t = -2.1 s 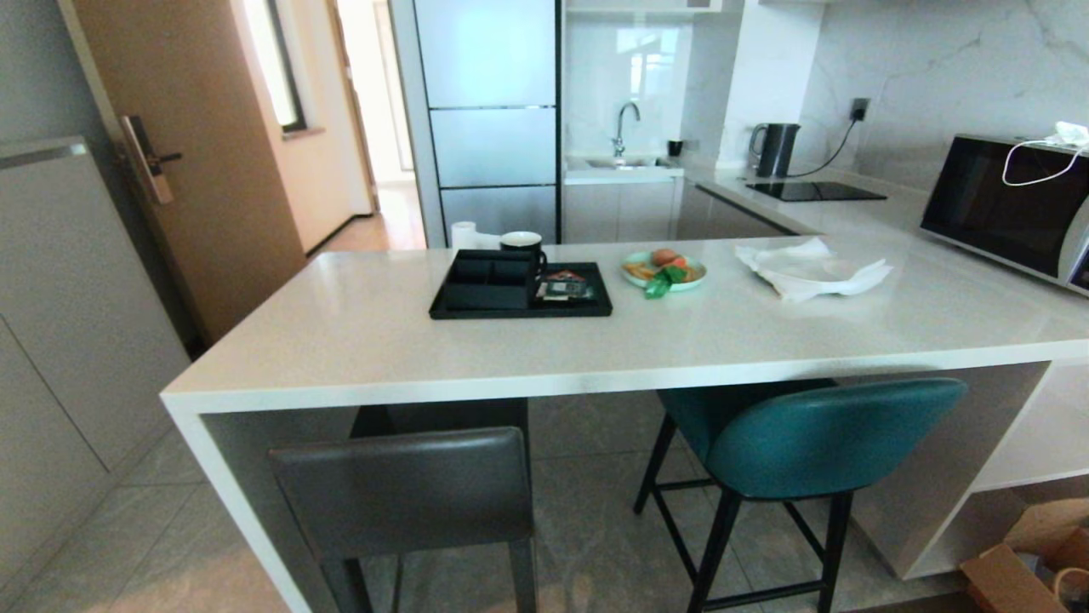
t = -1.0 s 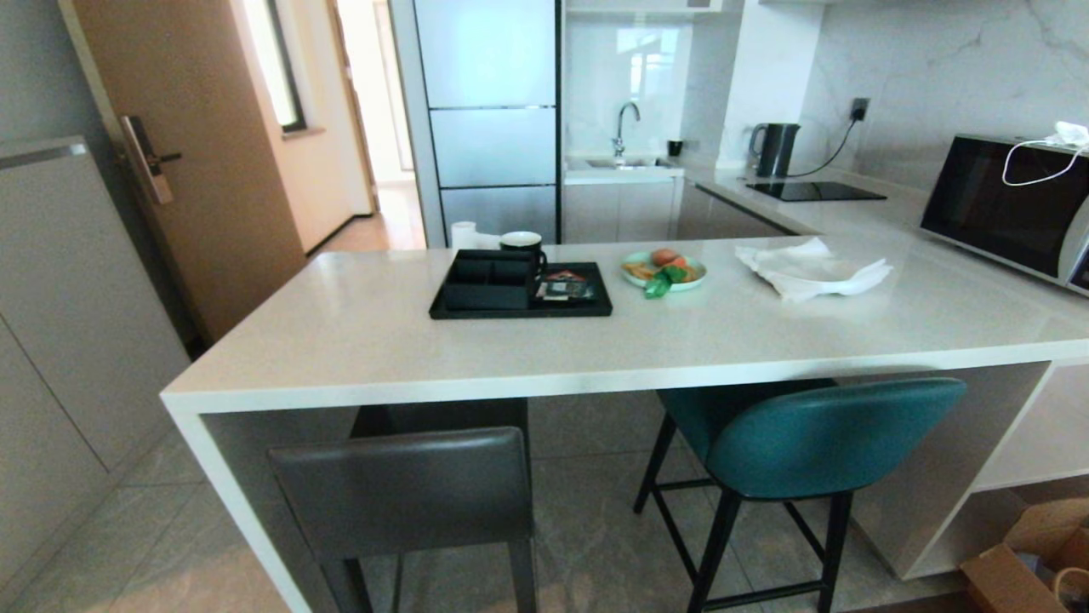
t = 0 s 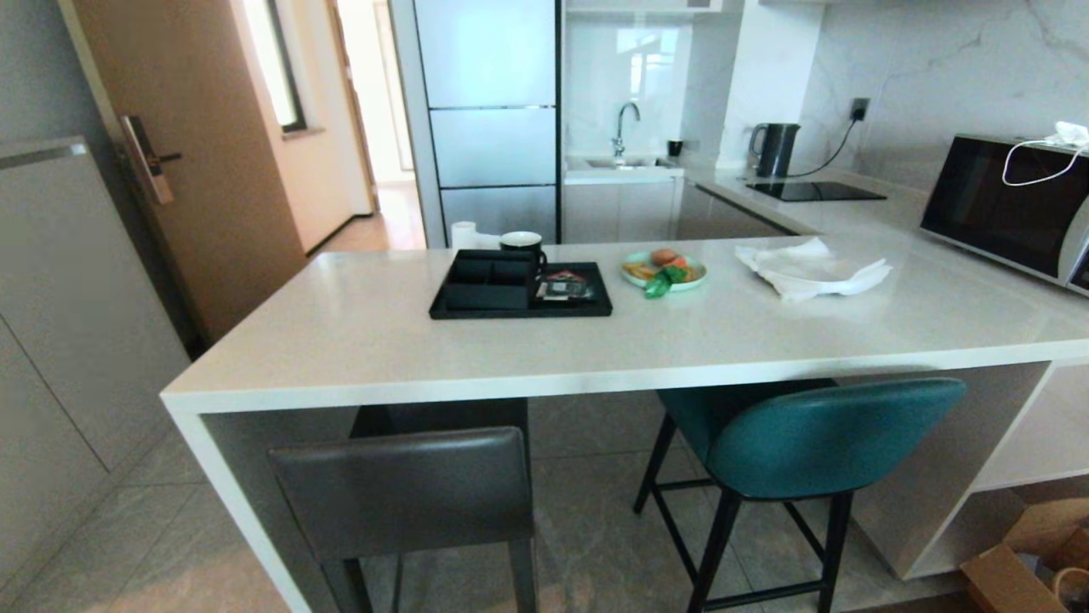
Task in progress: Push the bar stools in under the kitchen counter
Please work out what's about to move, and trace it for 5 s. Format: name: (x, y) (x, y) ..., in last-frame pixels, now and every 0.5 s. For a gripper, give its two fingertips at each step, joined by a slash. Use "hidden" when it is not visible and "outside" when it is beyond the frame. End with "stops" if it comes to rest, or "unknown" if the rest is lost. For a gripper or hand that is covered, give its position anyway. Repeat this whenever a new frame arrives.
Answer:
gray leather bar stool: (413, 497) (409, 480) (399, 453) (389, 423) (382, 401) (380, 394) (383, 390) (453, 387) (498, 387) (508, 387) (514, 387)

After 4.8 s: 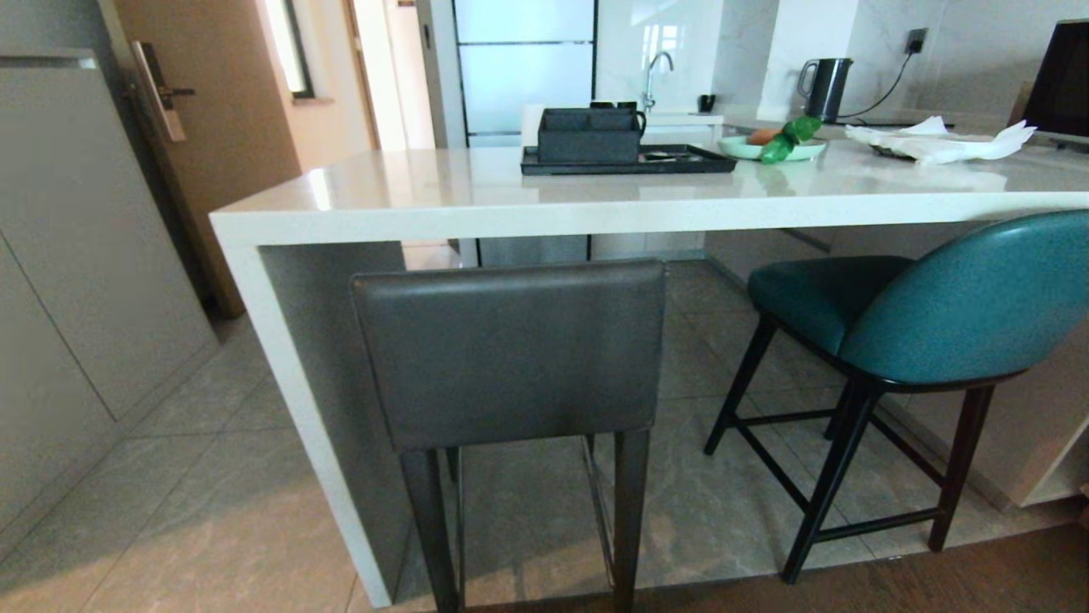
robot's left gripper: outside outside (19, 560)/(24, 560) (203, 317)/(206, 317) (316, 289)/(319, 289) (330, 316)/(332, 316) (322, 326)/(325, 326) (301, 325)/(328, 326) (285, 326)/(340, 333) (288, 360)/(312, 395) (295, 374)/(287, 436)
robot's right gripper: outside outside outside (1066, 357)/(1070, 357) (882, 304)/(884, 304) (838, 332)/(840, 332) (840, 353)/(842, 353) (858, 345)/(860, 345) (848, 363)/(850, 363) (872, 432)/(873, 430) (910, 450)/(908, 448)

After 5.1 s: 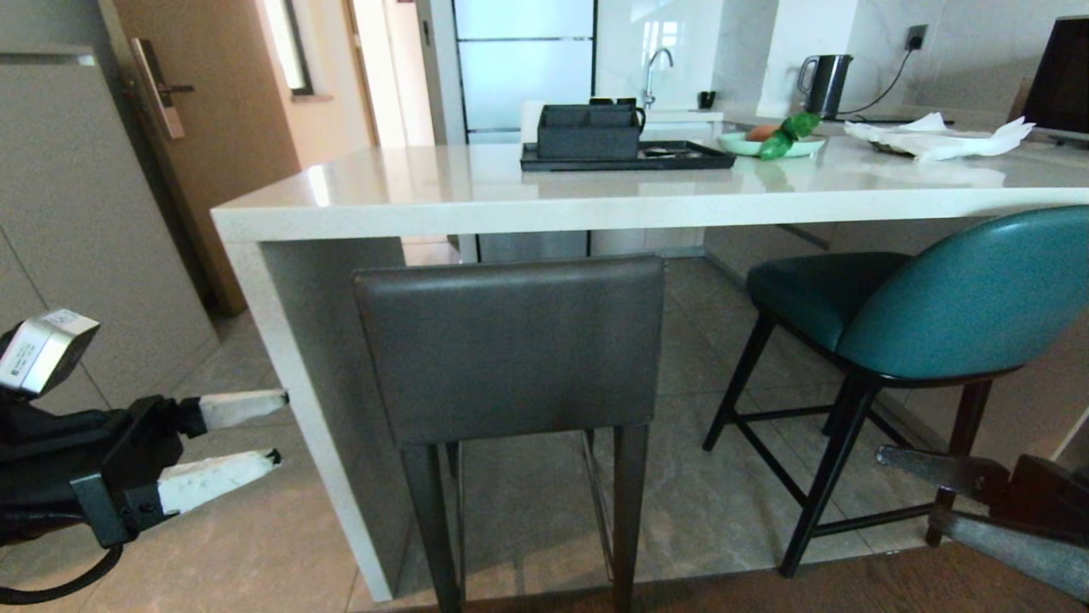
gray leather bar stool: (514, 387) (514, 389) (512, 424) (511, 442) stops
robot's left gripper: (294, 373)/(282, 433) (297, 375)/(281, 435) (298, 377)/(282, 438) (280, 385)/(271, 439) (286, 365)/(294, 417) (325, 363)/(329, 415) (336, 362)/(339, 411) (347, 361)/(348, 412) (349, 366)/(350, 417) (359, 365)/(358, 418) (383, 380)/(378, 443)
robot's right gripper: (915, 450)/(913, 448) (920, 470)/(918, 468) (921, 472)/(919, 469) (921, 482)/(920, 480) (868, 450)/(867, 448) (812, 430)/(812, 428) (753, 398)/(753, 397) (709, 381)/(709, 380) (693, 356)/(693, 354) (664, 379)/(664, 377) (649, 388)/(649, 386)

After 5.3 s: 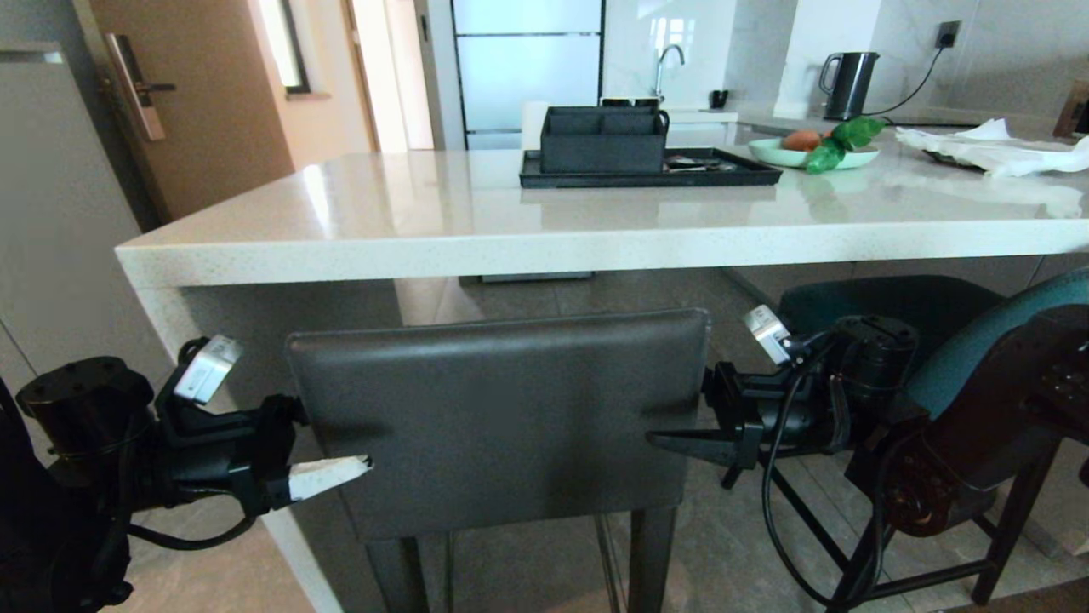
robot's left gripper: (386, 386)/(380, 449) (386, 384)/(380, 448) (385, 383)/(380, 446) (384, 382)/(378, 448) (382, 380)/(376, 448) (381, 377)/(375, 446) (373, 373)/(369, 438) (301, 377)/(301, 427) (150, 363)/(191, 380) outside outside
robot's right gripper: (649, 388)/(649, 386) (650, 387)/(650, 385) (650, 387)/(650, 385) (651, 391)/(651, 389) (653, 393)/(653, 391) (654, 391)/(654, 389) (660, 386)/(660, 384) (739, 368)/(739, 366) (843, 328)/(843, 327) outside outside

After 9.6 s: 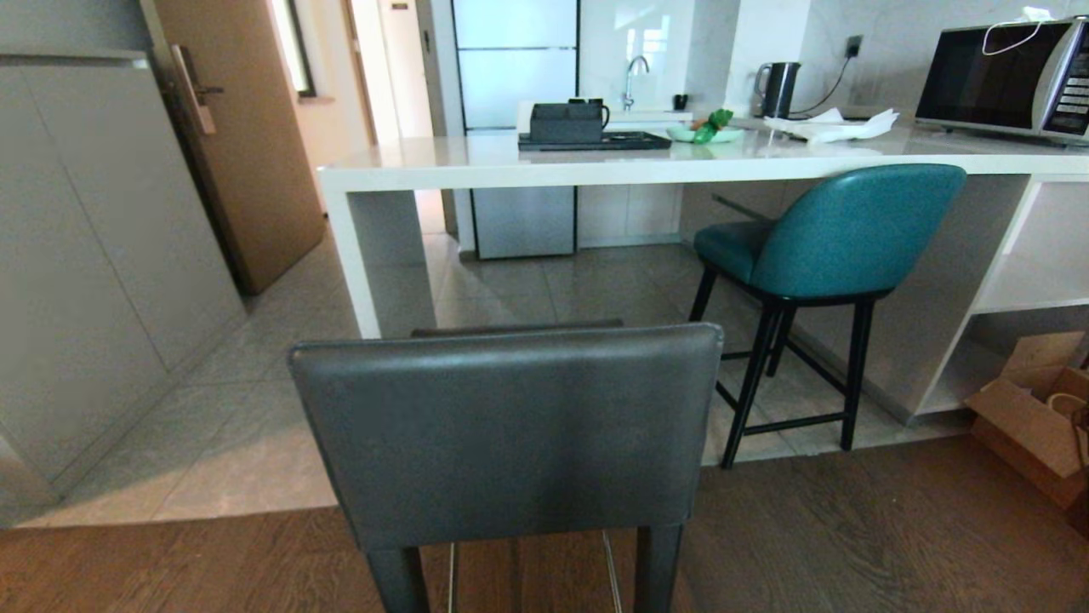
gray leather bar stool: (514, 453) (514, 453) (516, 453) (483, 453) (397, 453) (345, 453) (342, 453) (339, 456) (328, 465) (323, 468) (293, 470)

